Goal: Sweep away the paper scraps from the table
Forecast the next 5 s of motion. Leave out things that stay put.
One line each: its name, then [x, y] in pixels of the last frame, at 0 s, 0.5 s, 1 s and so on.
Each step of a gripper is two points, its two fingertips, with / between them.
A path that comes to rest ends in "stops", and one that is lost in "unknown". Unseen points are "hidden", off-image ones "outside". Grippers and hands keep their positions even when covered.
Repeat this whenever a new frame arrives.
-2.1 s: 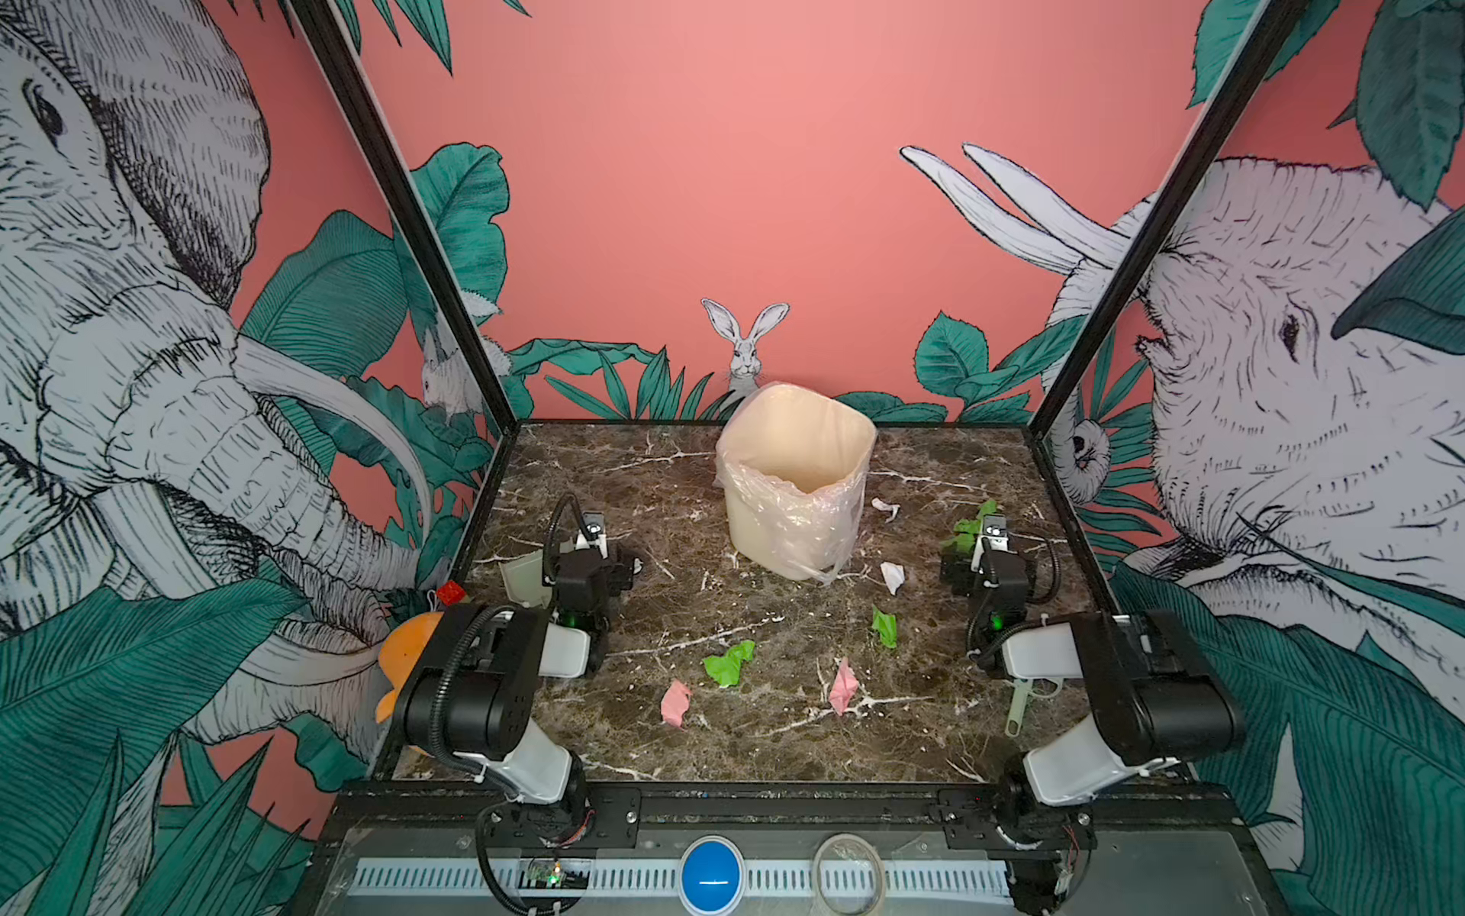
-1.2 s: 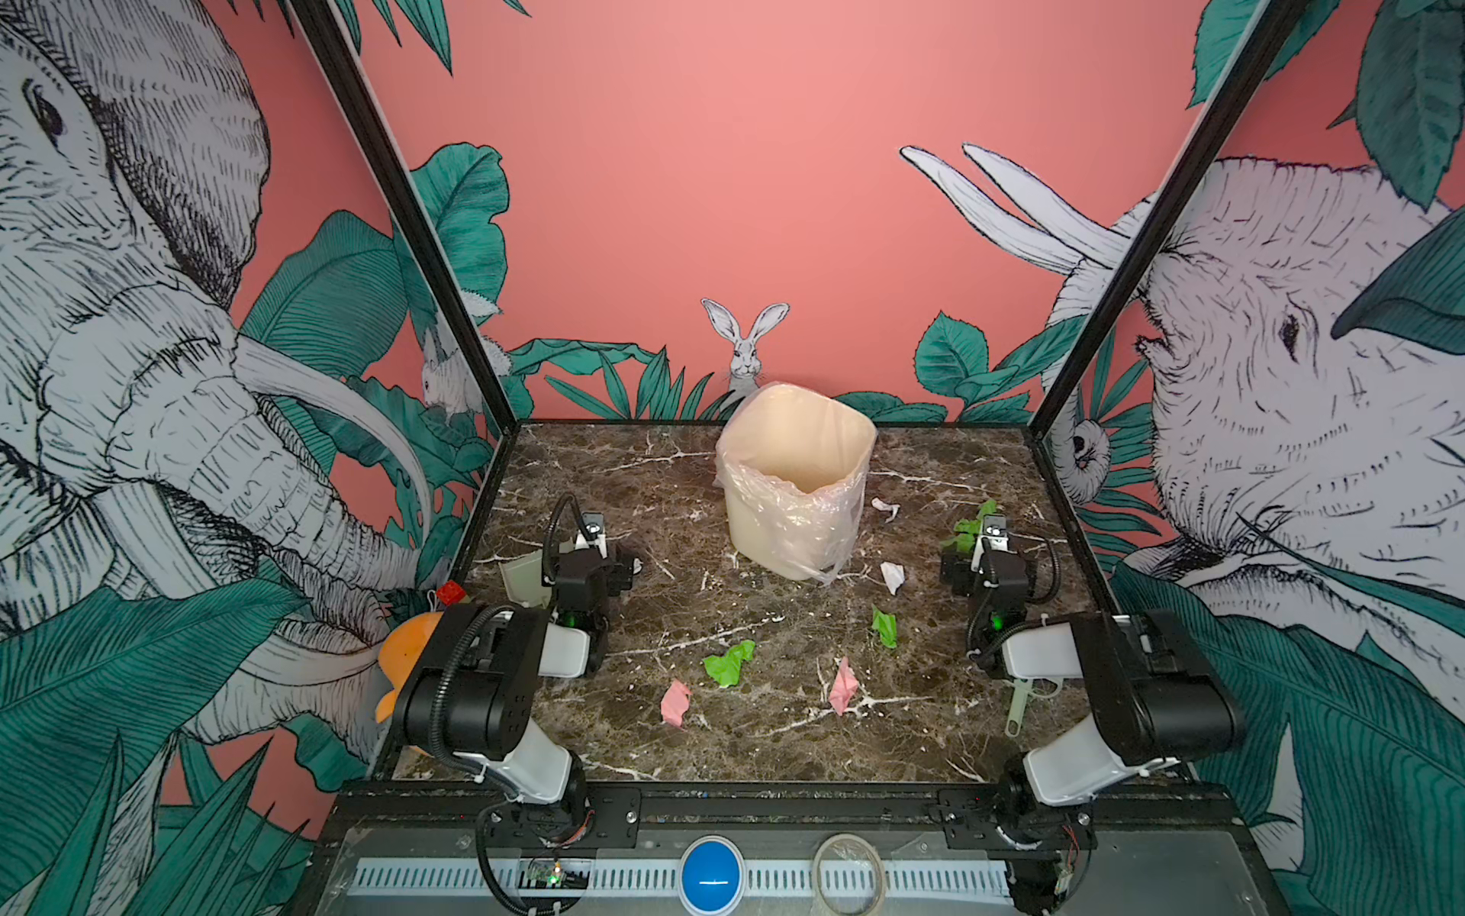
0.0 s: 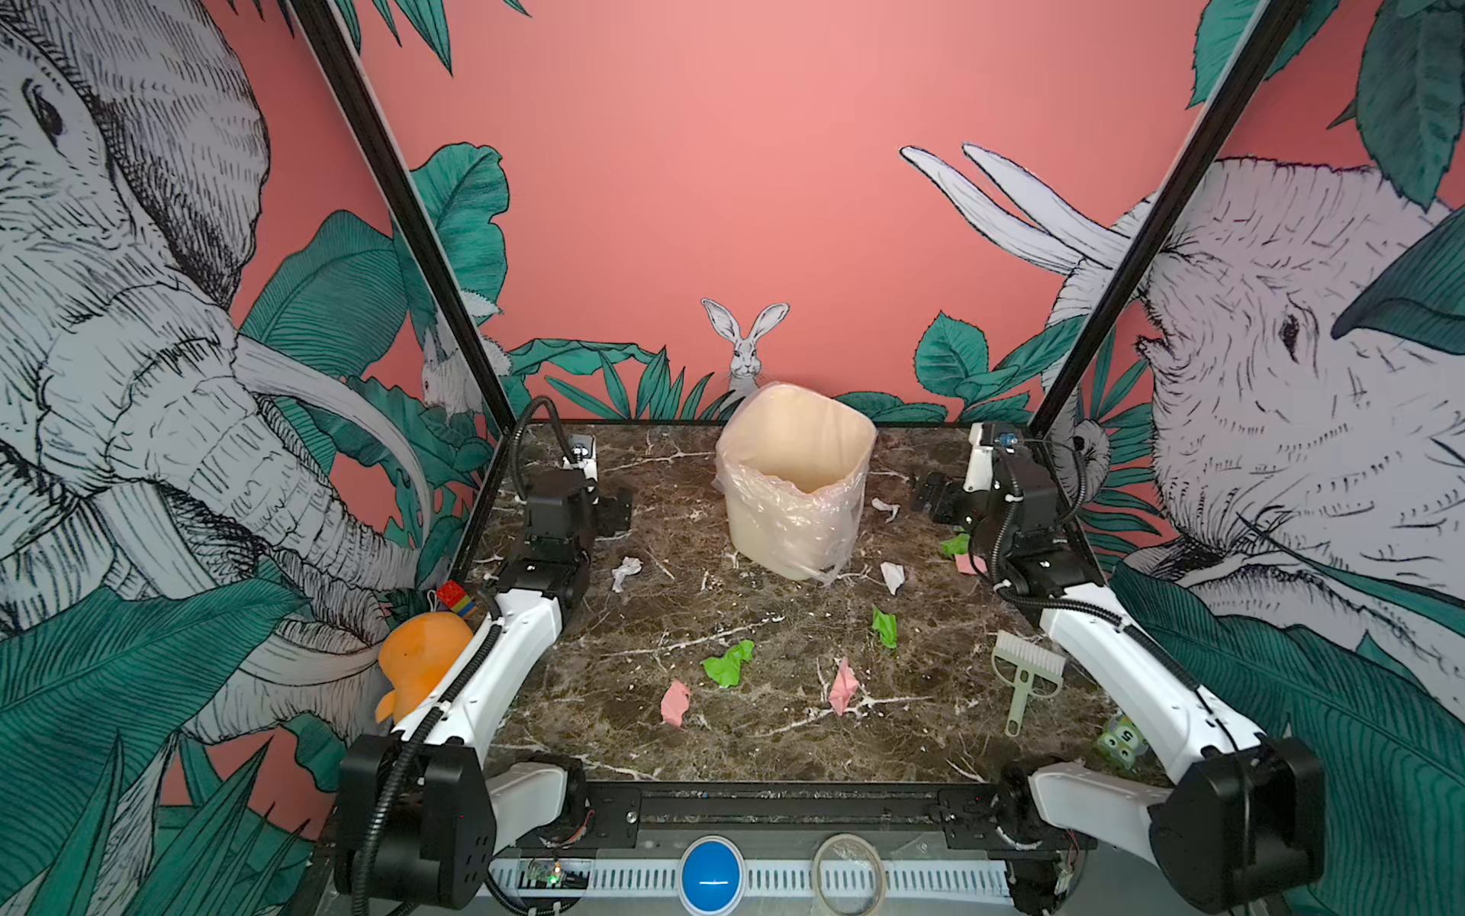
beige bin with plastic liner: [794, 479] [785, 477] [741, 458] [730, 453] [730, 453] [729, 452] [718, 449] [656, 453] stops
robot's left gripper: [558, 479]/[619, 483] [578, 455]/[641, 461] [591, 429]/[654, 433] [643, 405]/[674, 405] [663, 419]/[682, 419] [674, 422]/[674, 422] [657, 424]/[657, 424] [582, 445]/[582, 445] [567, 445]/[584, 440] [543, 429]/[587, 417] [593, 412]/[661, 416]
robot's right gripper: [912, 467]/[964, 474] [823, 462]/[858, 477] [764, 432]/[793, 448] [800, 432]/[838, 441] [825, 468]/[867, 478] [824, 469]/[867, 478] [825, 469]/[868, 479] [826, 472]/[869, 482] [826, 475]/[870, 486] [838, 486]/[887, 494] [920, 542]/[977, 558]

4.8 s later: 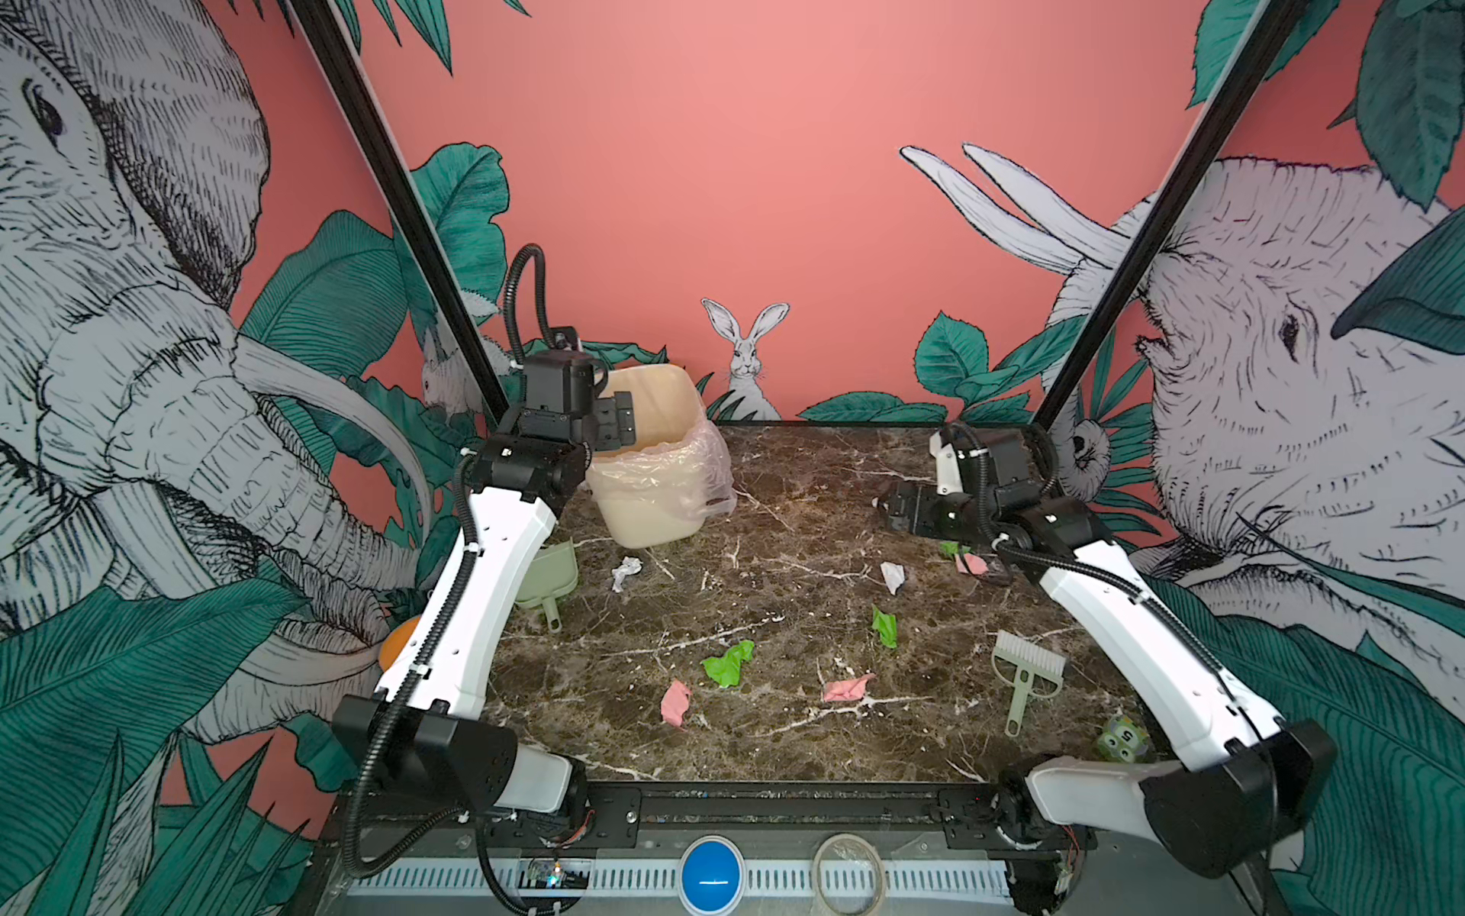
pale green hand brush: [1025, 673] [1025, 673] [1025, 673] [1025, 673] [1024, 675] [1022, 677] [1021, 678] [1021, 676] [1021, 671] [1010, 627] [948, 559]
robot's left gripper: [553, 411]/[618, 406] [685, 451]/[747, 468] [760, 510]/[814, 532] [761, 521]/[813, 543] [761, 526]/[813, 548] [759, 531]/[810, 553] [758, 531]/[810, 552] [755, 531]/[808, 552] [754, 532]/[806, 553] [765, 538]/[816, 558] [806, 535]/[852, 547]
robot's right gripper: [881, 503]/[934, 512] [965, 614]/[1022, 649] [984, 674]/[1031, 726] [985, 678]/[1027, 731] [963, 654]/[1003, 703] [957, 663]/[992, 703] [972, 683]/[987, 702] [976, 677]/[991, 696] [982, 679]/[987, 685] [989, 658]/[995, 663] [947, 605]/[954, 607]

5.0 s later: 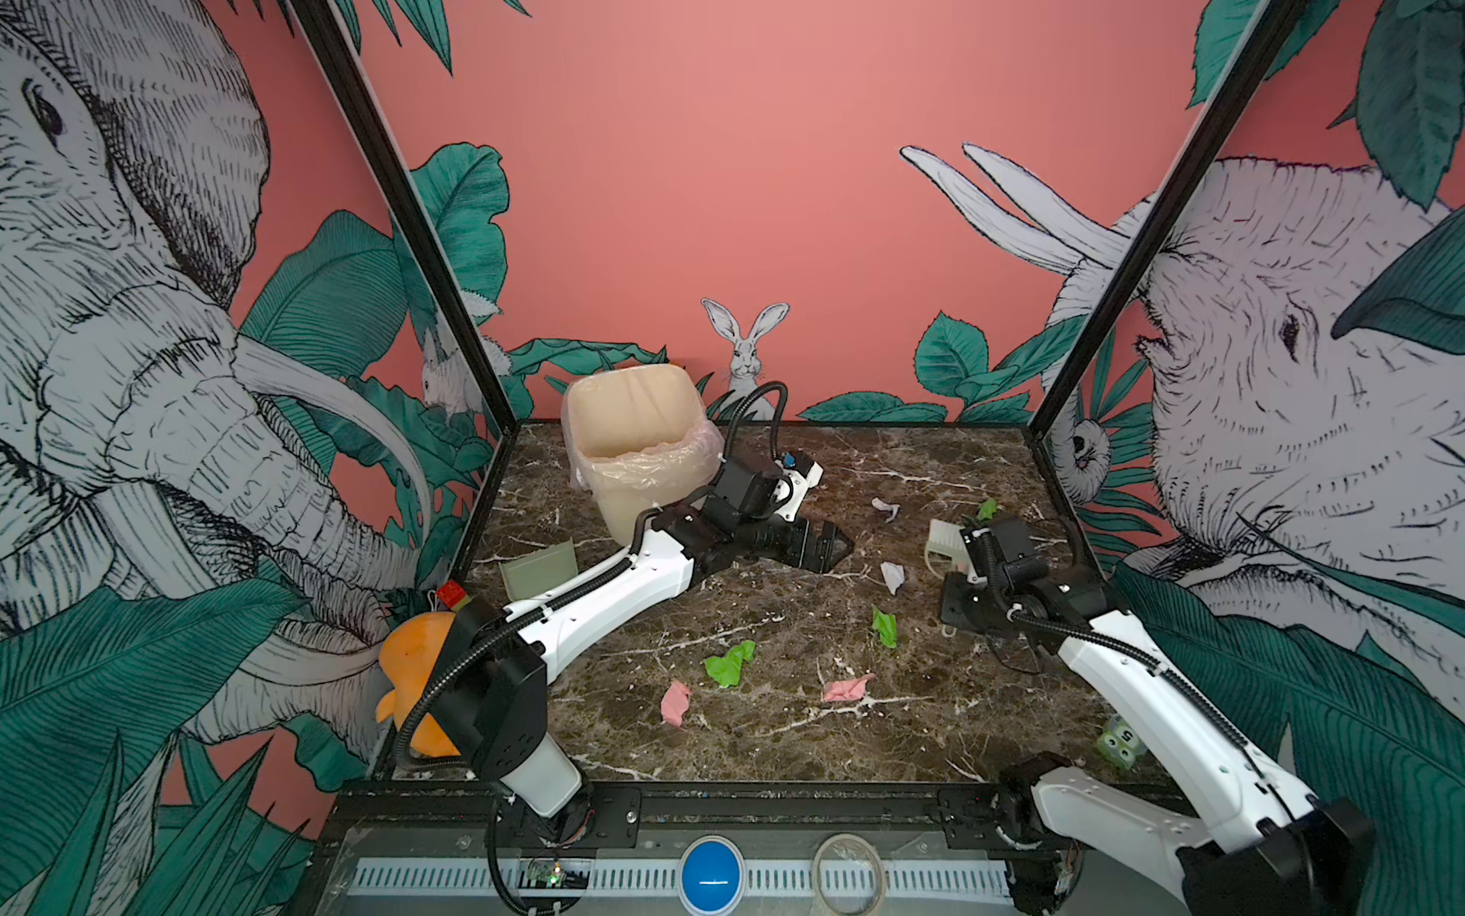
pale green hand brush: [948, 559] [884, 524] [865, 515] [852, 511] [840, 492] [836, 431] [837, 404] stops
robot's left gripper: [806, 535]/[852, 547] [832, 530]/[861, 531] [843, 522]/[857, 522] [848, 520]/[850, 520] [829, 504]/[831, 504] [821, 427]/[822, 426] [827, 410]/[828, 410] stops
robot's right gripper: [947, 605]/[954, 607] [890, 578]/[896, 577] [868, 572]/[874, 571] [860, 575]/[866, 574] [866, 556]/[913, 555] [890, 495]/[904, 511] [885, 465]/[882, 475] [890, 457]/[885, 462] stops

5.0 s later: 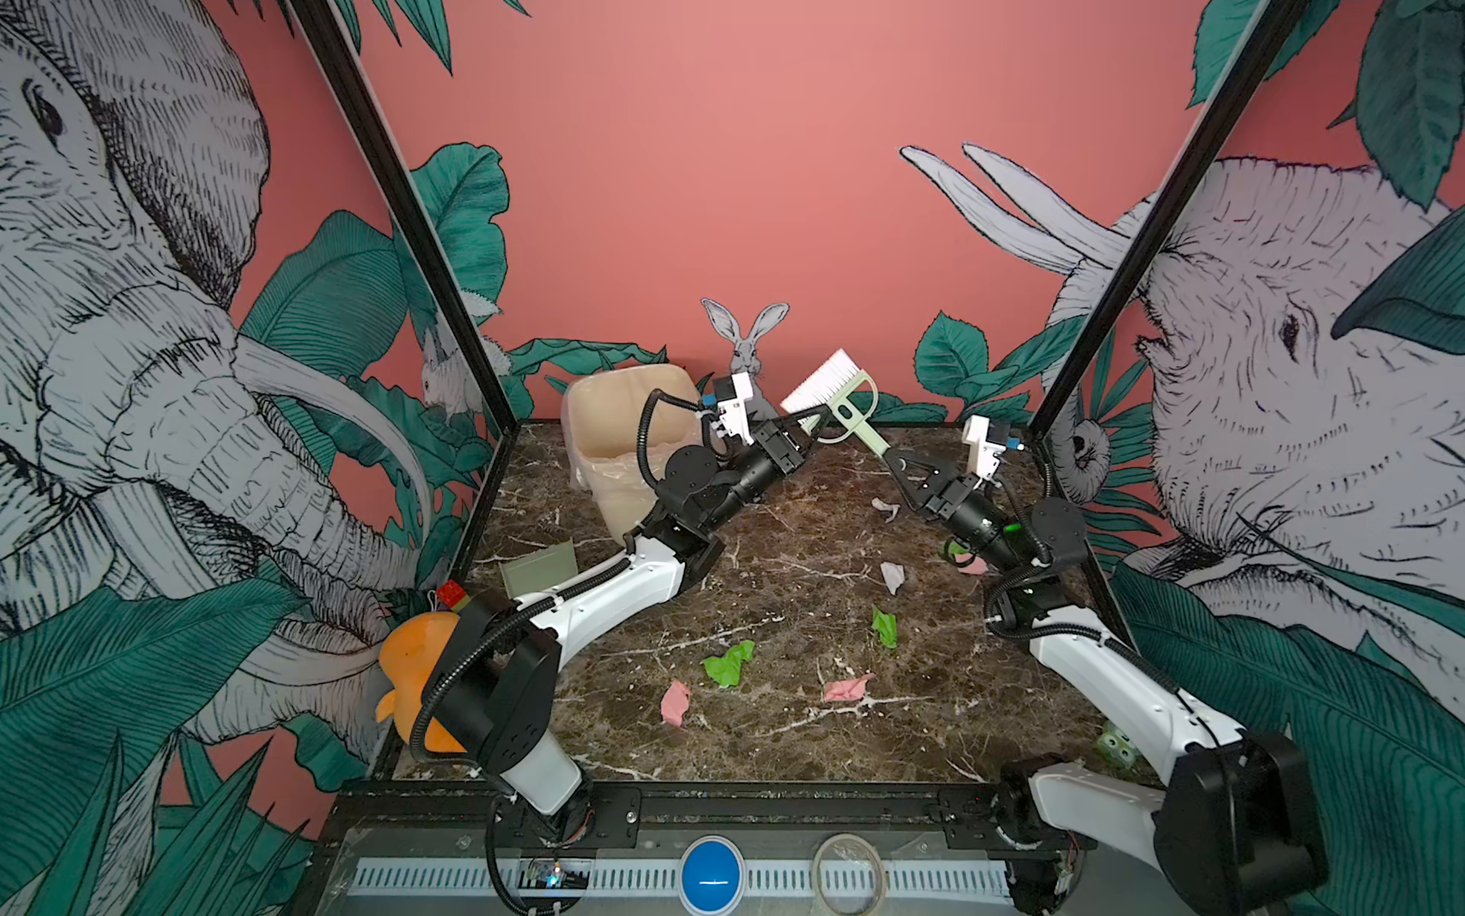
pale green hand brush: [838, 401] [838, 402] [858, 422] [893, 454] [902, 481] [910, 496] stops
robot's left gripper: [828, 411]/[828, 410] [827, 413]/[828, 412] [807, 429]/[831, 415] [718, 481]/[769, 478] [592, 581]/[658, 567] [531, 647]/[590, 617] [534, 648]/[581, 622] [539, 632]/[575, 613] [542, 629]/[568, 614] stops
robot's right gripper: [885, 456]/[884, 458] [885, 456]/[885, 456] [896, 463]/[896, 463] [934, 493]/[934, 494] [938, 524]/[938, 524] [952, 529]/[952, 529] stops

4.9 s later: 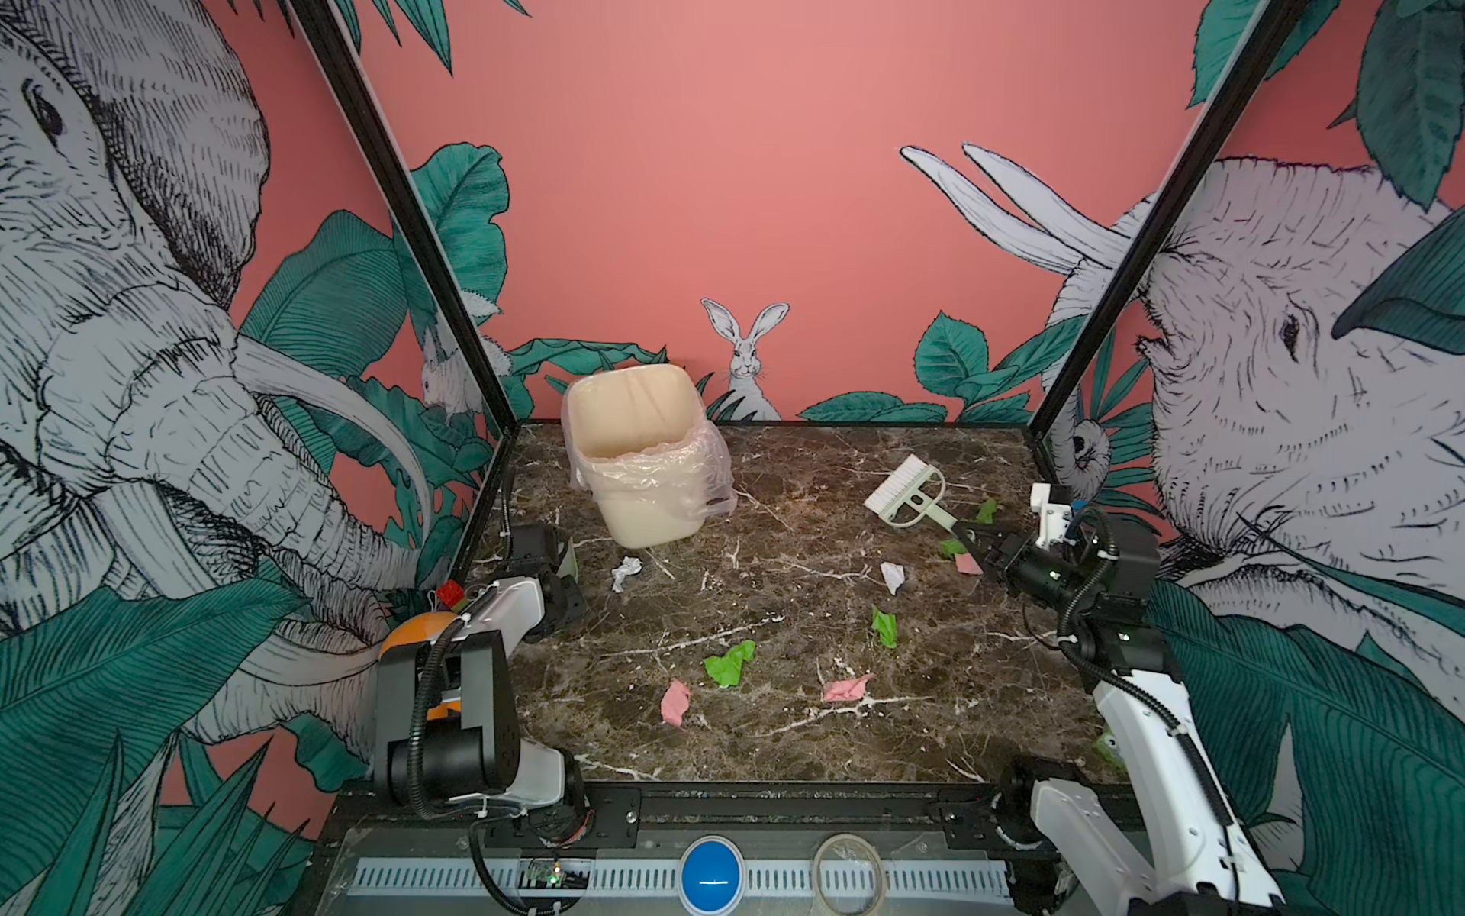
pale green hand brush: [916, 497] [916, 492] [916, 490] [916, 490] [916, 490] [914, 497] [906, 525] [912, 558] [933, 591] [939, 611] [941, 623]
pale green dustpan: [545, 570] [545, 570] [545, 570] [545, 570] [545, 570] [541, 562] [561, 566] [624, 587] [719, 605] [772, 616] [810, 625]
robot's left gripper: [547, 624]/[570, 611] [554, 627]/[573, 616] [550, 623]/[567, 613] [552, 618]/[567, 610] [557, 617]/[566, 612] [552, 610]/[560, 605] [562, 622]/[571, 617] [605, 637]/[615, 635] [677, 649]/[687, 654] [730, 648]/[737, 655] [758, 644]/[763, 652]
robot's right gripper: [955, 528]/[956, 529] [957, 522]/[958, 522] [957, 522]/[957, 522] [957, 522]/[957, 522] [957, 522]/[957, 522] [957, 522]/[957, 523] [950, 539]/[951, 540] [947, 574]/[948, 574] [963, 595]/[964, 595] [974, 610]/[975, 610] [958, 615]/[959, 615]

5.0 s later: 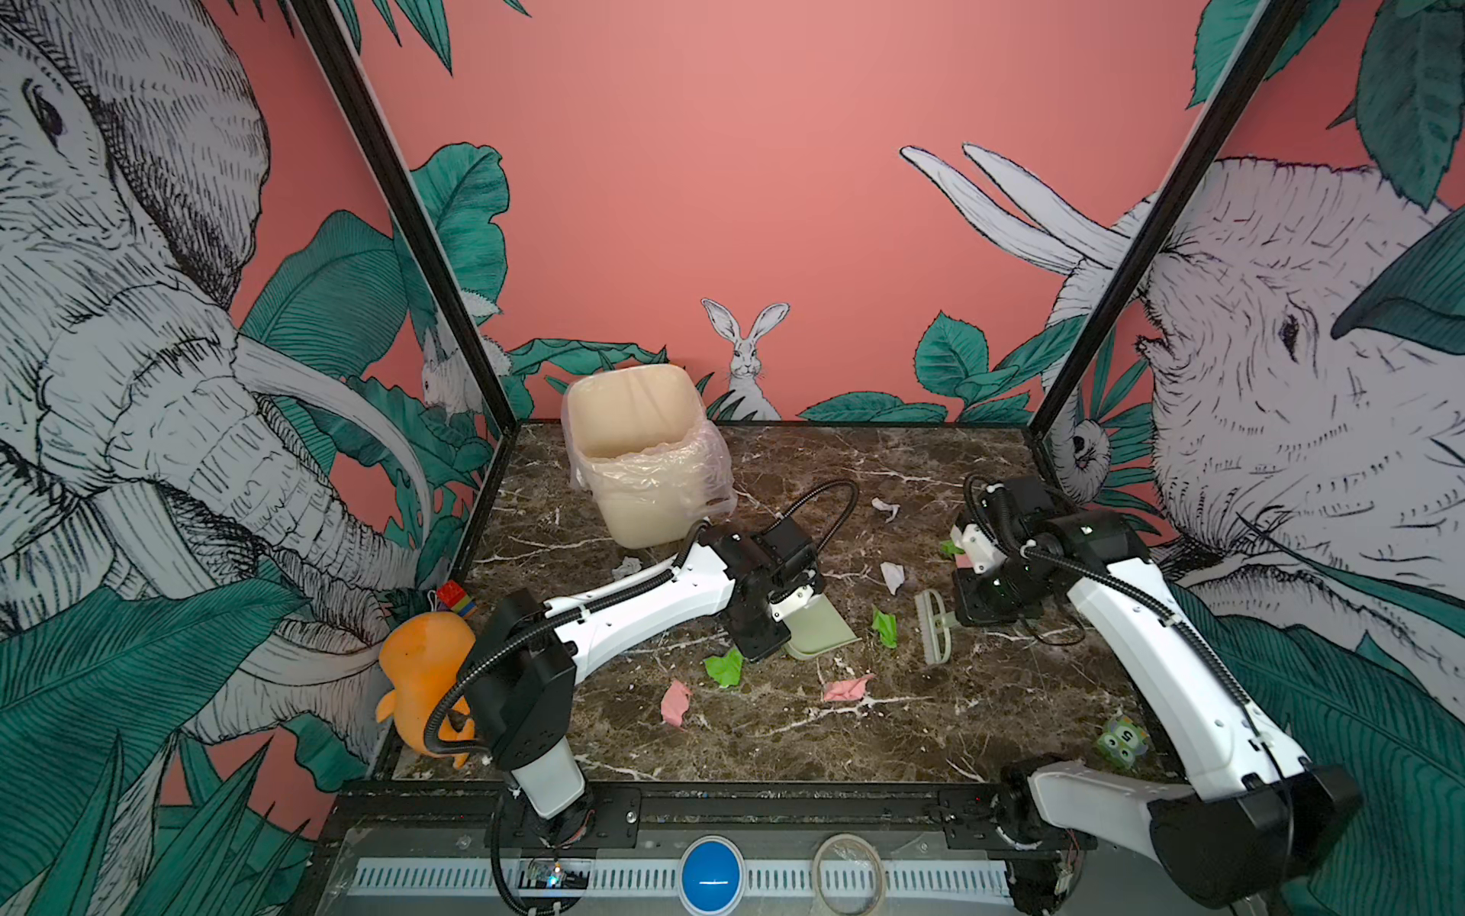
pale green hand brush: [941, 623] [943, 621] [935, 619] [929, 618] [925, 617] [922, 617] [919, 619] [909, 620] [888, 618] stops
pale green dustpan: [810, 625] [820, 625] [824, 625] [828, 626] [831, 628] stops
small green paper scrap: [884, 627] [884, 627] [884, 627] [884, 627] [884, 627] [884, 627] [884, 627] [877, 628] [856, 630] stops
robot's left gripper: [758, 644]/[763, 652] [767, 633]/[771, 641] [773, 625]/[776, 634] [778, 628]/[781, 637] [786, 630]/[789, 639] stops
robot's right gripper: [958, 615]/[959, 615] [955, 611]/[957, 611] [945, 610]/[947, 610] [940, 609]/[941, 609] [936, 602]/[937, 602] [933, 604]/[934, 603] [930, 605]/[931, 605] [919, 604]/[920, 604] [901, 602]/[902, 602] [902, 610]/[903, 610] [891, 613]/[892, 613]

